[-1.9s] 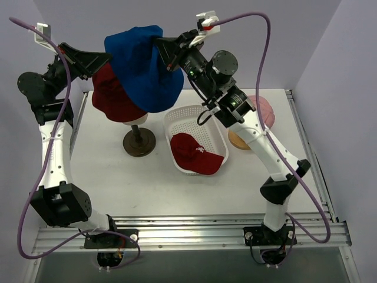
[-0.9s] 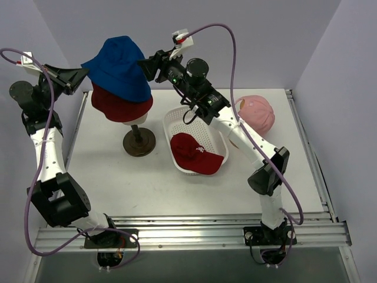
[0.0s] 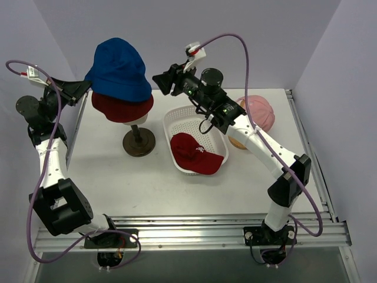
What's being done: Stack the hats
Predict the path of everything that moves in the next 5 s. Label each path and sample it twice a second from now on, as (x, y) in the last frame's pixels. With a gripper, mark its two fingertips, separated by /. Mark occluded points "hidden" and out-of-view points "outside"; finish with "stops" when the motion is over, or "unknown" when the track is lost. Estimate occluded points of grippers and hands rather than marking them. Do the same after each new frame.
blue bucket hat: (119, 71) (117, 72) (118, 75) (119, 78) (118, 83) (118, 83) (118, 83) (118, 83) (118, 83) (119, 84) (121, 86)
robot's left gripper: (91, 81)/(91, 81) (93, 85)/(93, 85) (95, 90)/(95, 90) (99, 98)/(99, 98) (101, 104)/(101, 104) stops
robot's right gripper: (152, 78)/(162, 74) (132, 106)/(141, 95) (140, 95)/(150, 87) (147, 90)/(156, 86) (154, 81)/(162, 81) (158, 78)/(164, 80) (150, 82)/(155, 85) (147, 87)/(153, 91) (147, 85)/(152, 90) (149, 86)/(150, 87) (154, 91)/(154, 92)

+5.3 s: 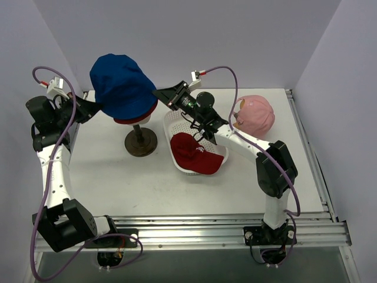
robot's left gripper: (102, 106)/(102, 106) (99, 108)/(102, 105) (92, 102)/(97, 97) (91, 99)/(96, 93) (84, 101)/(90, 92) (82, 97)/(86, 88) (91, 93)/(95, 85) (92, 92)/(97, 85) (92, 92)/(97, 85) (94, 95)/(99, 88) (94, 95)/(99, 87)
robot's right gripper: (154, 92)/(154, 93) (154, 92)/(155, 93) (154, 92)/(156, 93) (156, 95)/(159, 97) (162, 82)/(168, 84) (156, 78)/(162, 80) (154, 77)/(158, 80) (151, 81)/(155, 84) (150, 80)/(152, 81) (151, 83)/(151, 83) (149, 83)/(149, 84)

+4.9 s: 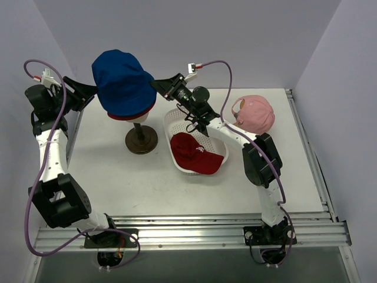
robot's left gripper: (94, 95)/(99, 88) (94, 95)/(99, 87) (95, 95)/(100, 87) (88, 103)/(96, 94) (89, 106)/(104, 98) (132, 122)/(152, 121) (159, 140)/(179, 145) (166, 145)/(183, 151) (164, 145)/(182, 152) (161, 144)/(180, 150) (161, 143)/(180, 149)
robot's right gripper: (149, 83)/(150, 84) (148, 84)/(149, 84) (149, 92)/(151, 94) (153, 105)/(156, 106) (171, 107)/(177, 108) (186, 117)/(201, 117) (199, 136)/(215, 134) (204, 140)/(220, 139) (199, 146)/(212, 145) (192, 155)/(204, 152) (193, 155)/(205, 151)

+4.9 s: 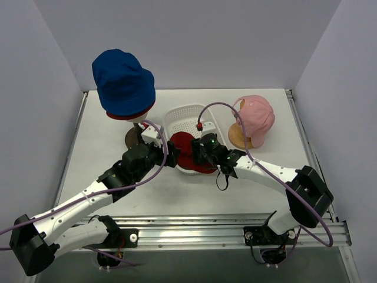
red baseball cap: (193, 154) (191, 152) (192, 150) (195, 151) (192, 159) (190, 163) (188, 165) (187, 166) (183, 163) (197, 146) (202, 149)
robot's left gripper: (161, 143)/(180, 149) (160, 143)/(179, 149) (159, 143)/(178, 149) (159, 143)/(178, 149) (164, 146)/(182, 152) (165, 147)/(182, 153) (164, 147)/(179, 152) (147, 144)/(164, 145) (147, 144)/(165, 146) (150, 143)/(168, 146) (169, 137)/(185, 144)
robot's right gripper: (193, 154)/(205, 151) (192, 153)/(204, 149) (195, 149)/(197, 148) (200, 147)/(203, 146) (194, 155)/(196, 155) (191, 162)/(195, 162) (189, 159)/(199, 157) (180, 156)/(189, 152) (182, 151)/(184, 150) (201, 135)/(203, 135) (207, 140)/(209, 139)

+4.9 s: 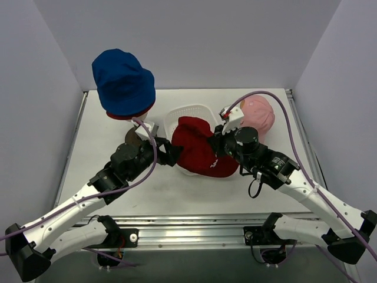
red baseball cap: (202, 149) (201, 153) (197, 153) (197, 152) (196, 152) (206, 143) (219, 145) (227, 151) (230, 154) (236, 155) (245, 143)
robot's left gripper: (166, 139)/(183, 146) (183, 144)/(183, 144) (186, 140)/(186, 140) (189, 139)/(189, 139) (188, 139)/(188, 139) (174, 137)/(182, 139) (163, 139)/(177, 143) (181, 139)/(194, 144) (193, 135)/(205, 141) (202, 138)/(202, 138) (212, 123)/(212, 123)
robot's right gripper: (207, 139)/(209, 138) (207, 143)/(209, 142) (210, 147)/(221, 147) (202, 157)/(212, 158) (206, 156)/(213, 157) (217, 146)/(219, 147) (239, 145)/(241, 145) (248, 152)/(250, 152) (249, 156)/(251, 155) (255, 157)/(257, 157) (262, 146)/(265, 146)

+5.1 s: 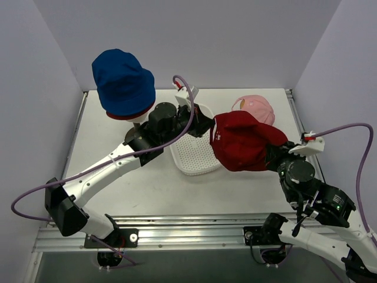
red baseball cap: (246, 141) (255, 134) (261, 124) (262, 121) (263, 118) (264, 116) (267, 114) (264, 114) (262, 114) (263, 111) (266, 104)
robot's left gripper: (214, 121)/(214, 121) (219, 115)/(219, 115) (227, 107)/(227, 107) (239, 100)/(239, 100) (239, 103)/(239, 103) (238, 101)/(238, 101) (237, 107)/(237, 107) (238, 103)/(238, 103) (235, 102)/(239, 103) (236, 102)/(237, 102) (235, 102)/(235, 102)
robot's right gripper: (266, 144)/(268, 145) (267, 132)/(270, 133) (285, 117)/(287, 119) (297, 121)/(299, 122) (291, 120)/(292, 122) (284, 114)/(285, 115) (291, 106)/(293, 107) (285, 110)/(286, 111) (279, 110)/(281, 112) (282, 106)/(283, 107) (286, 98)/(288, 99)

